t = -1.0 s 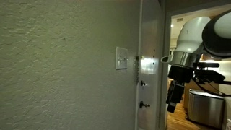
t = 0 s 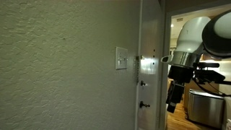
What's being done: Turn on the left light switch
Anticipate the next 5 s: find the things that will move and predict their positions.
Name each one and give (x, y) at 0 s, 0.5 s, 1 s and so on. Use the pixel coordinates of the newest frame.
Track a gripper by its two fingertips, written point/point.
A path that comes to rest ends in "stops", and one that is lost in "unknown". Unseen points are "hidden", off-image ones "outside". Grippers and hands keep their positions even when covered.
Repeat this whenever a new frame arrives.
gripper: (168, 104)/(170, 112) (164, 102)/(165, 109) (157, 93)/(156, 99) (148, 81)/(146, 84) (140, 74)/(136, 77) (135, 69)/(128, 70) (131, 65)/(124, 66) (127, 63)/(121, 64) (124, 62)/(119, 62) (122, 62)/(121, 62) (122, 61)/(121, 61)

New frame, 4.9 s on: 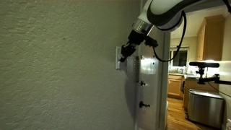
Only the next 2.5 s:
gripper: (122, 62)/(121, 62) (123, 60)/(122, 60) (123, 59)/(122, 59) (122, 58)/(122, 58) (128, 51)/(126, 52) (143, 60)/(140, 60)

